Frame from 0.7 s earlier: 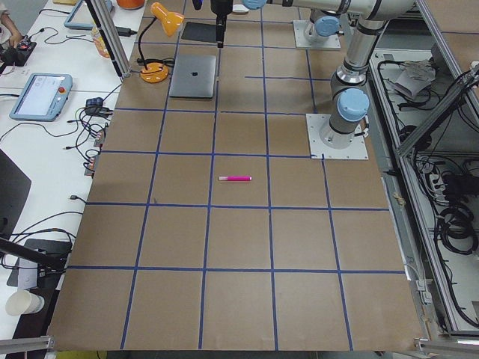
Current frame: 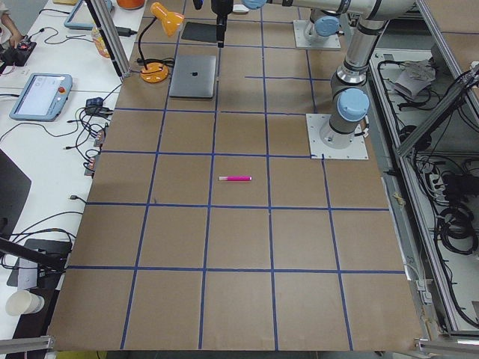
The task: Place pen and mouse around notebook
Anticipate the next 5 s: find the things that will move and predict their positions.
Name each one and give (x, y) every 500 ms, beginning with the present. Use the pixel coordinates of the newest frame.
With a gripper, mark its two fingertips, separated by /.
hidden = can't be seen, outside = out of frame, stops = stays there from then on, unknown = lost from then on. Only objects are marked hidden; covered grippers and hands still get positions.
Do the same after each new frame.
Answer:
pink pen: (235, 179) (235, 179) (235, 179) (235, 179) (235, 179) (235, 179) (235, 179) (236, 178) (238, 147) (239, 112) (239, 86)
right gripper: (220, 47)/(221, 40) (219, 61)/(220, 54) (219, 77)/(220, 69) (223, 117)/(224, 108) (227, 154)/(227, 143) (230, 173)/(231, 162) (233, 187)/(234, 176) (234, 183)/(234, 177) (236, 151)/(235, 146) (239, 115)/(236, 111) (241, 87)/(238, 85)

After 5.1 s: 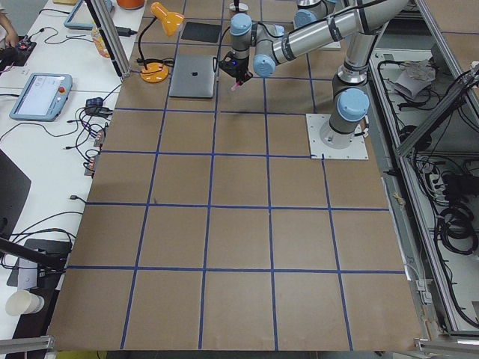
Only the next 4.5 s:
white computer mouse: (239, 7) (227, 7) (215, 7) (207, 16) (201, 27) stops
right gripper: (241, 84)/(238, 82) (242, 83)/(239, 82) (243, 83)/(239, 82) (244, 81)/(238, 80) (244, 78)/(235, 77) (241, 75)/(237, 70) (237, 67)/(235, 61) (232, 57)/(231, 50) (228, 50)/(228, 43) (227, 49)/(227, 42)
left gripper: (237, 10)/(237, 5) (225, 11)/(225, 5) (213, 11)/(213, 5) (205, 19)/(205, 13) (198, 30)/(198, 24) (197, 32)/(198, 25) outside outside outside outside

